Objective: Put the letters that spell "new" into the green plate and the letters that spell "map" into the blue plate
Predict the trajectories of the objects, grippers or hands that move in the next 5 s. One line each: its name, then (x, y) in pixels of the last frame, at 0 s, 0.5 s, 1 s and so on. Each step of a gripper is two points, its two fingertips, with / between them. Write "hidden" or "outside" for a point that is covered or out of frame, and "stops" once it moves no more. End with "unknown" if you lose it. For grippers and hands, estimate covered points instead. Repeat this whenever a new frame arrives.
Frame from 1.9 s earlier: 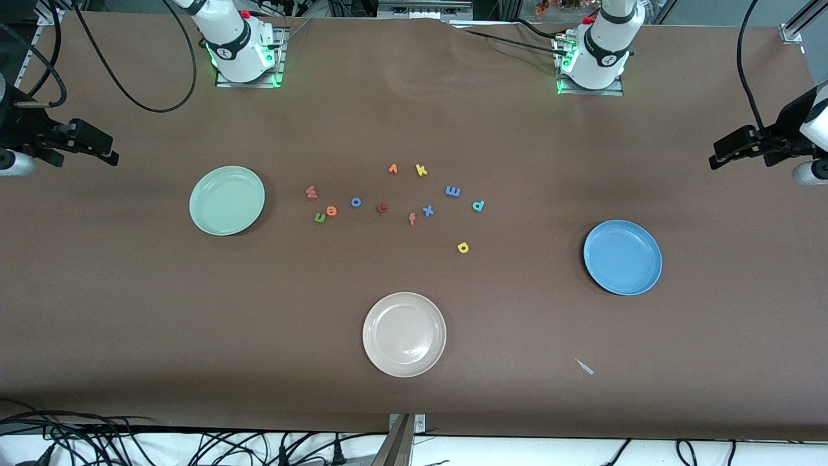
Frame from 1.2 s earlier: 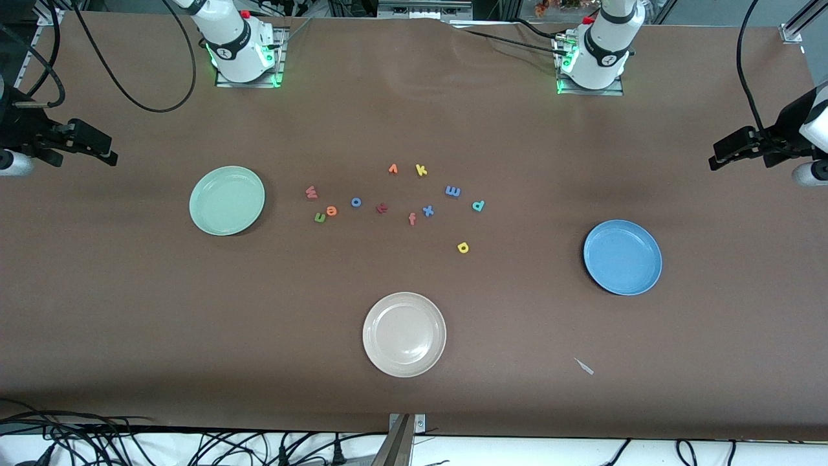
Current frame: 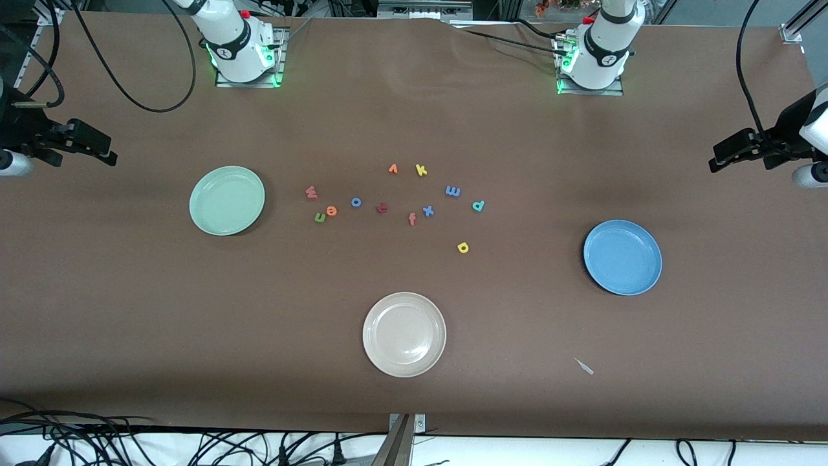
robot's left gripper: (710, 167)/(762, 164) (710, 167)/(762, 165) (710, 167)/(762, 165) (710, 167)/(762, 165) (711, 168)/(762, 166) (711, 169)/(762, 166) (710, 169)/(761, 166) (711, 169)/(762, 167) (708, 175)/(758, 172) (682, 195)/(730, 194) (638, 205)/(683, 207)

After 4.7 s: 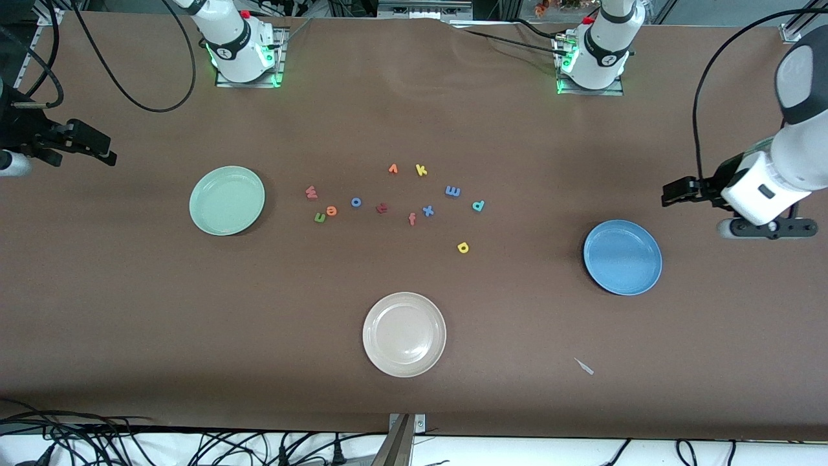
robot's left gripper: (662, 201)/(709, 202) (612, 209)/(656, 215) (562, 216)/(604, 222) (500, 221)/(540, 221) (455, 234)/(489, 228) (448, 244)/(480, 236) (448, 249)/(476, 241) (453, 249)/(471, 244) (457, 248)/(468, 246) (464, 246)/(474, 244) (507, 247)/(518, 247)
robot's right gripper: (63, 162)/(113, 161) (63, 162)/(113, 161) (64, 160)/(114, 160) (80, 149)/(127, 148) (98, 174)/(140, 174) (180, 219)/(216, 229) (272, 213)/(301, 231) (292, 212)/(316, 228) (307, 210)/(331, 225) (314, 215)/(326, 223) (296, 217)/(304, 222)

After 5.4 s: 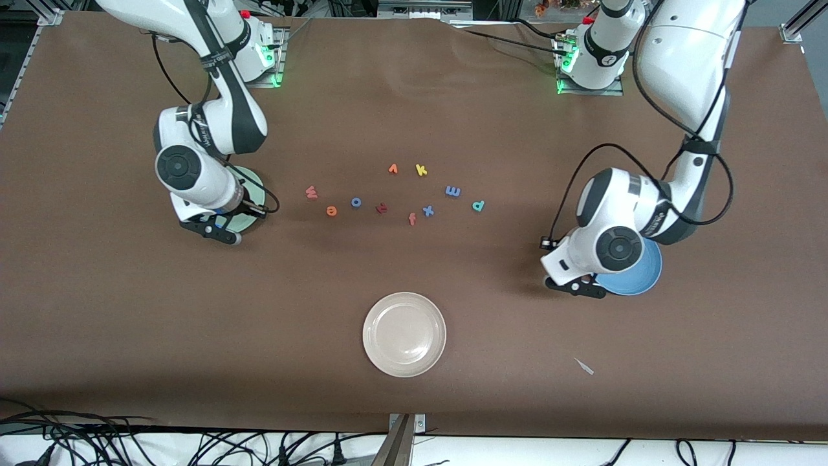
robot's left gripper: (555, 247)/(566, 249) (598, 248)/(608, 252) (611, 243)/(629, 251) (561, 232)/(591, 251) (518, 217)/(546, 238) (482, 203)/(509, 224) (474, 201)/(502, 219) (466, 197)/(493, 213) (470, 199)/(490, 212) (475, 204)/(485, 210) (483, 208)/(491, 213)
robot's right gripper: (246, 210)/(255, 213) (207, 197)/(217, 200) (203, 191)/(222, 195) (214, 198)/(249, 208) (261, 191)/(297, 196) (295, 186)/(330, 186) (301, 187)/(332, 182) (301, 191)/(327, 184) (305, 194)/(318, 191) (295, 196)/(305, 194) (217, 188)/(227, 187)

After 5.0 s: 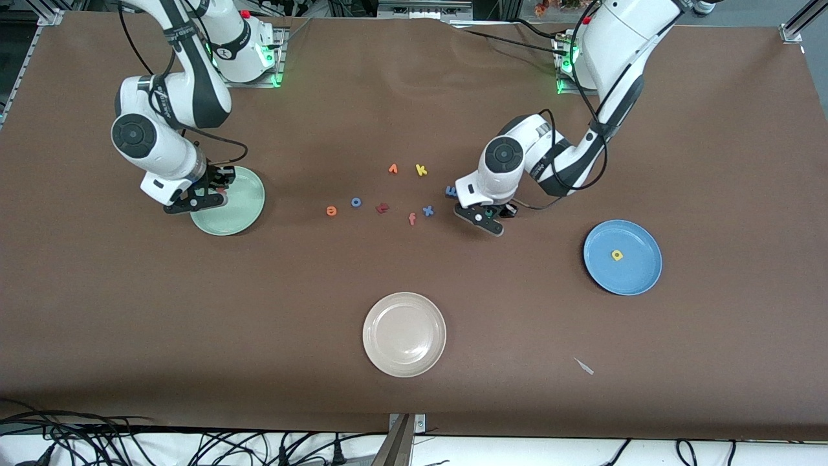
teal letter p: (490, 212) hidden hidden (602, 237) hidden (602, 237) stops
robot's left gripper: (485, 208)/(494, 213) (529, 221)/(538, 227) (596, 234)/(604, 242) (610, 239)/(624, 255) (561, 232)/(593, 247) (517, 225)/(550, 231) (493, 210)/(526, 210) (469, 201)/(500, 193) (451, 195)/(477, 180) (439, 195)/(462, 174) (439, 196)/(458, 174)
robot's right gripper: (215, 188)/(225, 186) (222, 188)/(234, 186) (205, 197)/(240, 194) (277, 195)/(309, 206) (317, 204)/(338, 225) (322, 206)/(338, 223) (330, 207)/(341, 217) (329, 208)/(338, 218) (313, 209)/(321, 216) (257, 202)/(266, 208) (244, 191)/(254, 196)

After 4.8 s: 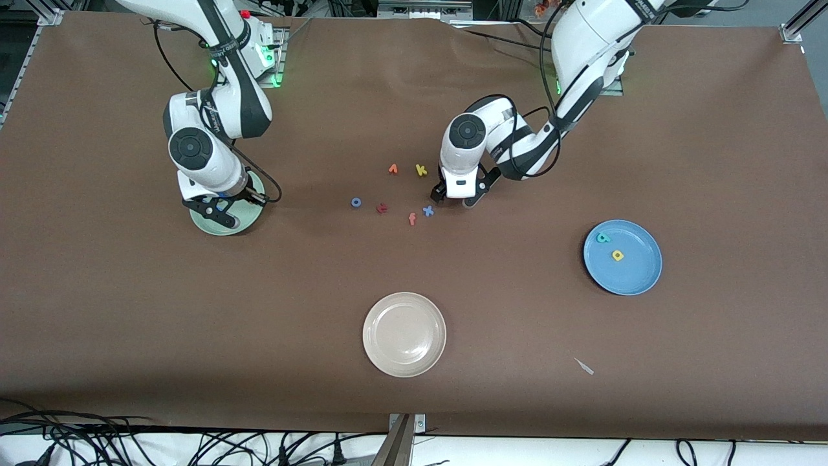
robot's left gripper: (441, 196)/(461, 174) (441, 196)/(454, 180) (442, 197)/(455, 181) (444, 200)/(456, 184) (446, 198)/(454, 188) (449, 197)/(454, 190) (471, 205)/(478, 198) (526, 225)/(537, 222) (596, 241)/(606, 242) (611, 244)/(632, 250) (628, 243)/(667, 253)
robot's right gripper: (247, 196)/(256, 201) (228, 190)/(247, 198) (212, 197)/(246, 208) (178, 212)/(218, 220) (109, 194)/(156, 197) (66, 144)/(115, 149) (64, 157)/(112, 163) stops

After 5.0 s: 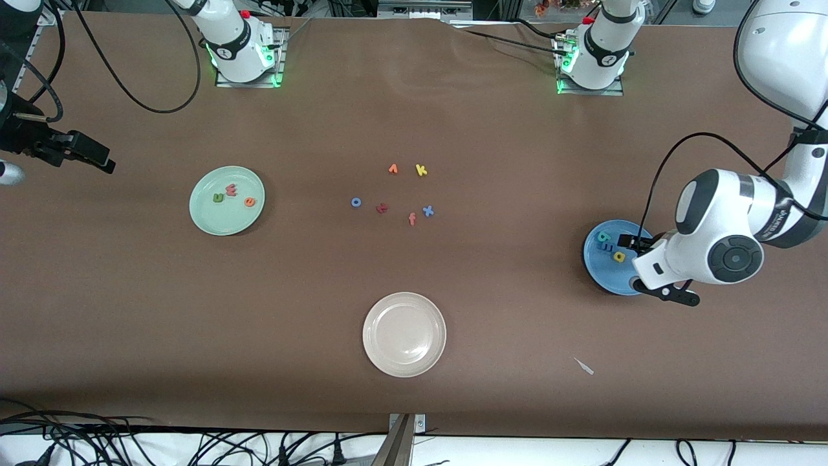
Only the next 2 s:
robot's left gripper: (627, 243)/(665, 253) (644, 236)/(686, 245) (662, 225)/(709, 231) (694, 195)/(748, 198) (692, 161)/(747, 164)

